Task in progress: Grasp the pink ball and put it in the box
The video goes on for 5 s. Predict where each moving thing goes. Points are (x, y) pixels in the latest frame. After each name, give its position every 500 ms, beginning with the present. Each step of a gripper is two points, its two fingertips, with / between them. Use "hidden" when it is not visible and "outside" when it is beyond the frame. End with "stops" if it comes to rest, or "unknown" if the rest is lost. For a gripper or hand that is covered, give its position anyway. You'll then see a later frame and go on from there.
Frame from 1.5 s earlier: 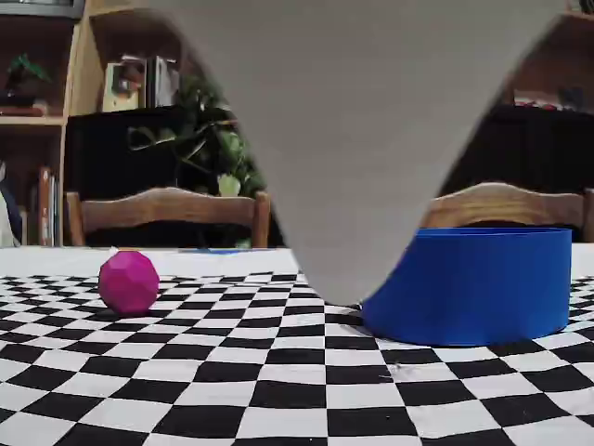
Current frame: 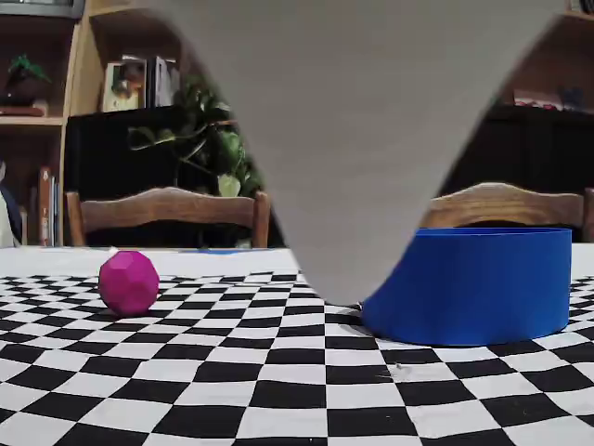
pink faceted ball: (129, 282) (129, 282) (129, 282) (129, 282) (129, 282) (129, 282) (126, 282) (123, 282) (120, 282) stops
white robot gripper: (342, 294)/(343, 303) (342, 294)/(343, 303) (342, 294)/(343, 303) (342, 294)/(343, 303) (337, 184)/(338, 191) (330, 46)/(331, 51) outside outside outside outside outside

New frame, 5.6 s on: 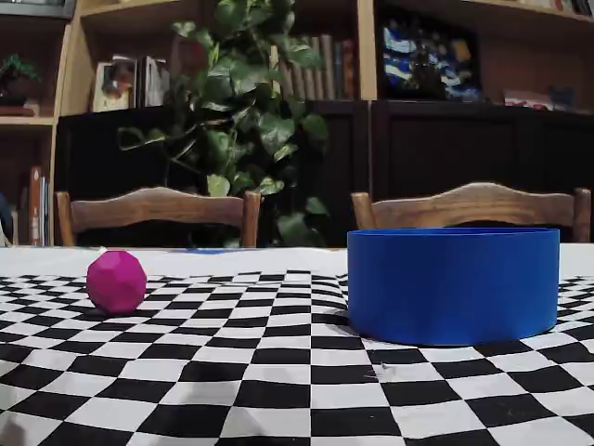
pink faceted ball: (116, 282) (150, 282) (185, 282) (235, 281) (259, 281) (265, 281) (269, 281) (269, 281) (267, 281) (264, 281) (271, 280)
white robot gripper: outside outside outside outside outside outside (158, 11)/(363, 23) (164, 38)/(360, 48) (165, 53)/(360, 64) (165, 68)/(360, 80) (170, 93)/(359, 106)

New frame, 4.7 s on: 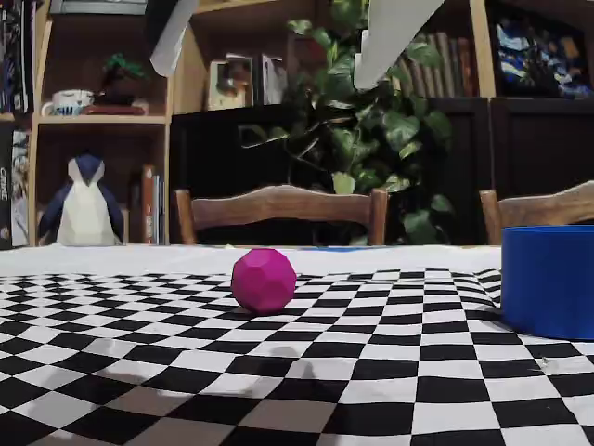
pink faceted ball: (264, 281) (276, 280) (289, 280) (289, 280) (290, 279) (293, 279) (296, 279) (297, 278) (298, 278) (294, 278) (287, 278)
white robot gripper: (165, 73)/(360, 86) (173, 106)/(359, 119) (180, 138)/(357, 152) (189, 155)/(355, 169) (196, 171)/(353, 185) (200, 186)/(351, 200) (204, 202)/(350, 215) (208, 214)/(349, 227) (212, 226)/(348, 239) (214, 235)/(348, 248) (216, 243)/(347, 255)

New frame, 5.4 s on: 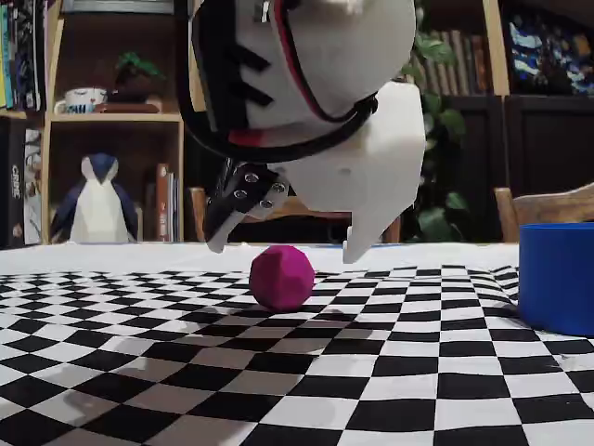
pink faceted ball: (281, 278) (282, 278) (283, 279) (283, 279) (286, 279) (289, 279) (290, 279) (292, 279) (294, 278) (299, 276) (313, 269)
white robot gripper: (217, 250)/(347, 261) (219, 252)/(347, 263) (221, 253)/(346, 265) (222, 260)/(346, 271) (223, 264)/(346, 274) (224, 267)/(345, 276) (224, 270)/(345, 279) (225, 274)/(345, 282) (230, 277)/(345, 284) (243, 279)/(346, 285) (275, 282)/(347, 285)

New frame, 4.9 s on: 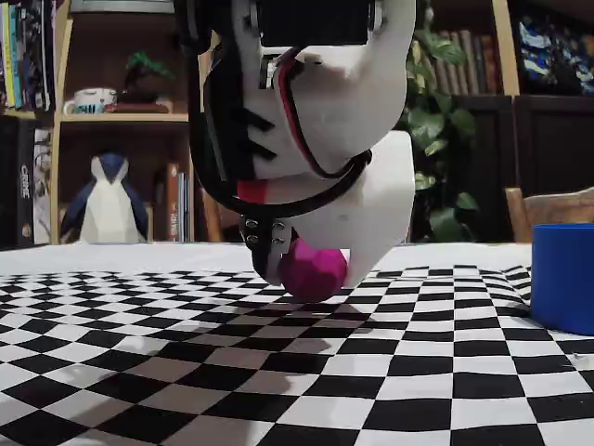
pink faceted ball: (313, 269) (313, 269) (313, 258) (312, 234) (311, 201) (311, 177) (312, 159) (311, 145) (311, 130) (311, 122) (311, 122)
white robot gripper: (275, 282)/(347, 285) (275, 282)/(347, 285) (274, 271)/(348, 275) (273, 248)/(348, 251) (272, 217)/(347, 220) (271, 194)/(347, 197) (271, 178)/(347, 180) (270, 164)/(347, 167) (270, 151)/(348, 153) (269, 143)/(349, 145) (269, 143)/(349, 145)

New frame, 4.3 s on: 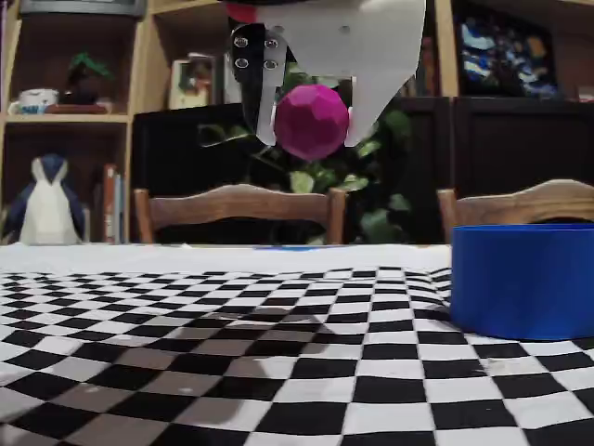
pink faceted ball: (311, 122) (311, 122) (311, 122) (311, 123) (311, 124) (311, 126) (313, 129) (314, 132) (313, 150) (312, 167) (312, 170)
white robot gripper: (269, 143)/(349, 145) (269, 143)/(349, 145) (269, 143)/(349, 145) (269, 144)/(349, 146) (269, 146)/(350, 148) (269, 148)/(350, 150) (270, 152)/(351, 153) (270, 155)/(352, 156) (269, 173)/(351, 173) (268, 191)/(351, 191) (269, 193)/(351, 193)

